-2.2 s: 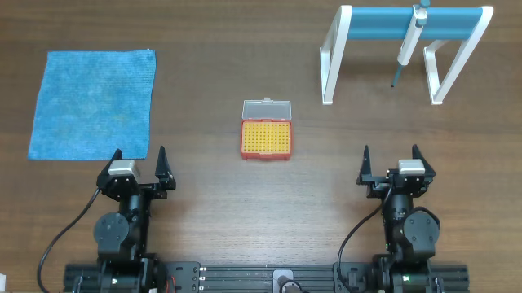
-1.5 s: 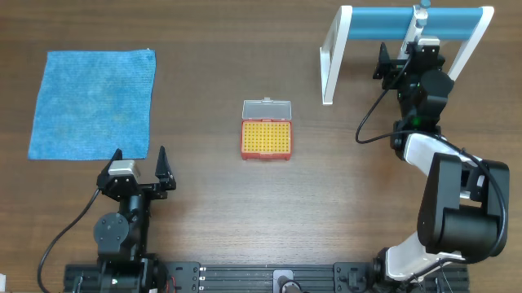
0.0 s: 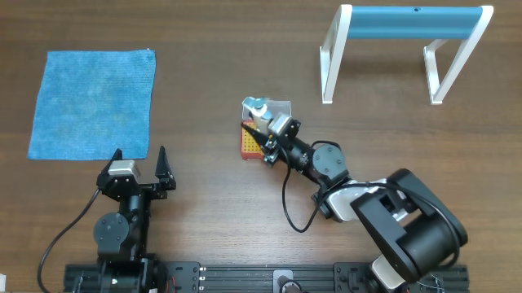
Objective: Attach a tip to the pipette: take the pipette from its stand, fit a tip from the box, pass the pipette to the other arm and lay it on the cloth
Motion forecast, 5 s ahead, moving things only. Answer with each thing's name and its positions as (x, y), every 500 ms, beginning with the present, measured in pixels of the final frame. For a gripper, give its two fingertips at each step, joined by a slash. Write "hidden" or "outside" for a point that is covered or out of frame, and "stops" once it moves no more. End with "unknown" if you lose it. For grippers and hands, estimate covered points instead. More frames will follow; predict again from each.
white and blue pipette: (261, 119) (259, 116) (258, 112) (256, 109) (253, 101) (251, 95) (248, 95) (246, 98) (244, 103) stops
yellow pipette tip: hidden hidden hidden hidden hidden hidden (268, 168) (265, 179) (264, 185) stops
left gripper: (119, 149)/(162, 146) (119, 149)/(162, 146) (119, 149)/(162, 146) (119, 149)/(162, 146) (119, 149)/(162, 146) (125, 149)/(166, 147) (155, 150)/(185, 153) (184, 136)/(194, 138) (230, 85)/(240, 103) (240, 76)/(249, 94) (240, 79)/(248, 93)
right gripper: (242, 124)/(263, 116) (241, 121)/(262, 114) (241, 119)/(260, 112) (240, 116)/(259, 111) (239, 115)/(258, 108) (237, 115)/(254, 107) (229, 121)/(244, 112) (225, 130)/(237, 120) (222, 137)/(233, 126) (222, 138)/(232, 127) (224, 140)/(237, 127)

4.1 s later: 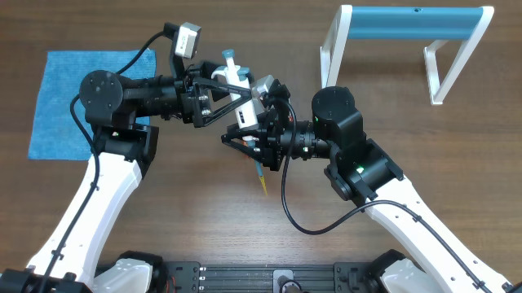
white and blue pipette: (243, 103) (243, 103) (245, 107) (186, 103) (81, 79) (71, 69) (89, 81) (96, 91) (91, 94) stops
yellow pipette tip: (263, 186) (263, 186) (265, 188) (217, 181) (144, 164) hidden hidden hidden hidden (84, 148) (84, 148)
left gripper: (241, 73)/(251, 95) (240, 76)/(249, 94) (242, 80)/(249, 92) (181, 80)/(187, 83) (73, 68)/(82, 65) (64, 59)/(77, 57) (83, 69)/(96, 68) (86, 56)/(107, 57) (71, 49)/(121, 64) (76, 89)/(148, 118) (94, 112)/(156, 129)
right gripper: (222, 138)/(232, 127) (222, 138)/(232, 127) (227, 141)/(242, 127) (267, 139)/(283, 126) (323, 135)/(328, 129) (330, 142)/(336, 134) (329, 142)/(334, 134) (329, 139)/(334, 132) (357, 152)/(382, 147) (393, 178)/(444, 177) (381, 185)/(427, 183)

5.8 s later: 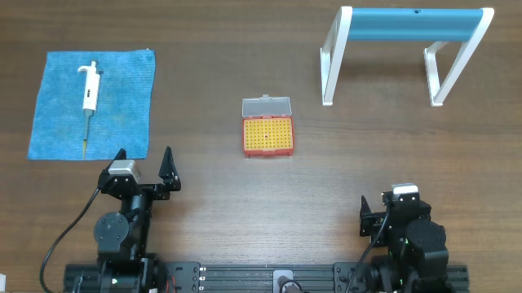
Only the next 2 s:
right gripper: (363, 195)/(400, 192) (389, 151)/(435, 155) (378, 146)/(423, 150) stops

